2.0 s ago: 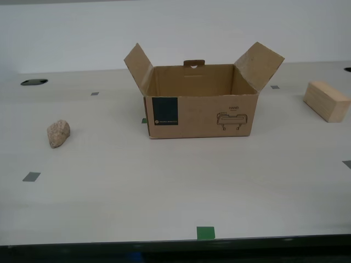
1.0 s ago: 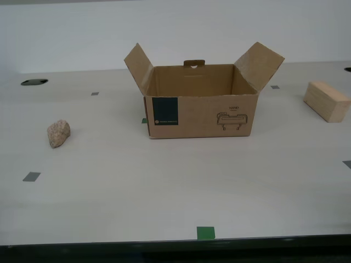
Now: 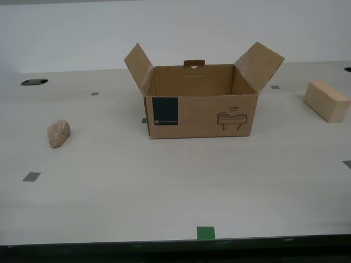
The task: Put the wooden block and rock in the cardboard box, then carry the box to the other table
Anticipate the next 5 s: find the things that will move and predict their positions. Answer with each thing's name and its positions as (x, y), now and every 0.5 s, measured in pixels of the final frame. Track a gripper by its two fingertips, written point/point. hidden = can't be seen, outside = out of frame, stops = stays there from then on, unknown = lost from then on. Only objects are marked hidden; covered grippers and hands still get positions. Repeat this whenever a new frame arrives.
left gripper: outside outside outside outside outside (0, 65)/(42, 62) (0, 69)/(40, 65) (0, 75)/(39, 71) (0, 84)/(39, 80) (0, 87)/(40, 83) (0, 87)/(40, 83)
right gripper: outside outside outside outside outside (346, 4)/(350, 5) (333, 33)/(350, 34) (318, 55)/(347, 56) (313, 63)/(344, 64) (312, 70)/(343, 70) (310, 70)/(341, 70)

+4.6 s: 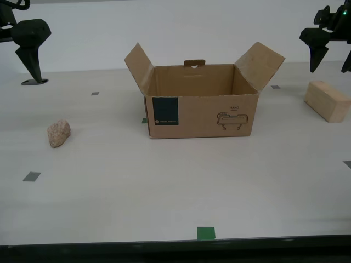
left gripper: (0, 87)/(40, 83) (0, 87)/(40, 83) (0, 87)/(40, 83) (0, 87)/(40, 83) (0, 86)/(42, 81) (7, 83)/(49, 77) (19, 94)/(58, 88) (33, 114)/(68, 109) (38, 138)/(73, 133) (39, 139)/(74, 134) (40, 140)/(75, 135)
right gripper: (312, 72)/(343, 72) (310, 70)/(341, 70) (309, 82)/(339, 82) (307, 90)/(337, 87) (306, 95)/(335, 92) (305, 100)/(335, 96) (306, 101)/(336, 98) stops

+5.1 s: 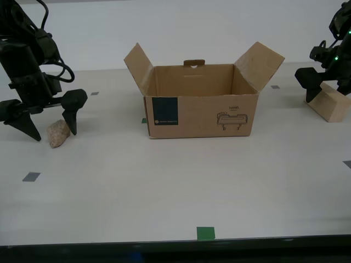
left gripper: (40, 140)/(75, 135) (37, 140)/(74, 136) (38, 140)/(75, 136) (40, 139)/(76, 135) (38, 137)/(74, 134) (38, 136)/(74, 133) (38, 136)/(74, 133) (38, 138)/(75, 135) (40, 141)/(73, 138) (48, 138)/(69, 137) (50, 134)/(68, 136)

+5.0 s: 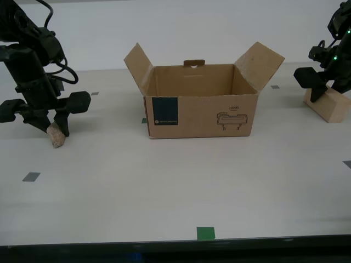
pinkish speckled rock: (56, 134) (58, 130) (59, 118) (62, 92) (64, 67) (77, 35) (111, 9) (149, 1) (165, 0) (166, 21) (166, 31)
wooden block: (327, 102) (328, 103) (329, 96) (333, 78) (337, 60) (343, 26) (330, 2) (308, 0) (282, 1) (246, 2) (232, 29)
left gripper: (50, 134)/(67, 136) (51, 131)/(69, 132) (53, 119)/(71, 120) (55, 93)/(73, 94) (57, 66)/(75, 68) (71, 33)/(89, 36) (106, 6)/(124, 7) outside outside (165, 19)/(179, 18) (165, 28)/(179, 29)
right gripper: (312, 102)/(331, 96) (312, 103)/(331, 96) (314, 96)/(333, 90) (318, 78)/(337, 72) (323, 60)/(342, 54) (330, 25)/(350, 20) outside outside outside outside (211, 38)/(223, 43)

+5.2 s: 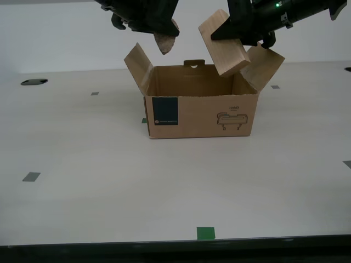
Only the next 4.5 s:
pinkish speckled rock: (166, 36) (172, 48) (172, 47) (172, 49) (172, 50) (172, 50) (200, 88) (203, 93) (197, 96) (196, 98)
wooden block: (224, 43) (223, 40) (223, 40) (224, 41) (224, 41) (224, 44) (221, 85) (220, 90) (212, 94) (207, 96)
left gripper: (165, 33)/(179, 34) (170, 45)/(184, 46) (171, 43)/(185, 44) (171, 45)/(185, 46) (171, 47)/(185, 48) (171, 47)/(185, 48) (171, 45)/(192, 42) (171, 28)/(196, 17) outside outside
right gripper: (211, 38)/(223, 43) (210, 35)/(222, 40) (210, 35)/(222, 40) (211, 35)/(222, 40) (211, 36)/(223, 41) (211, 36)/(223, 41) (208, 34)/(223, 41) (211, 5)/(224, 14) outside outside

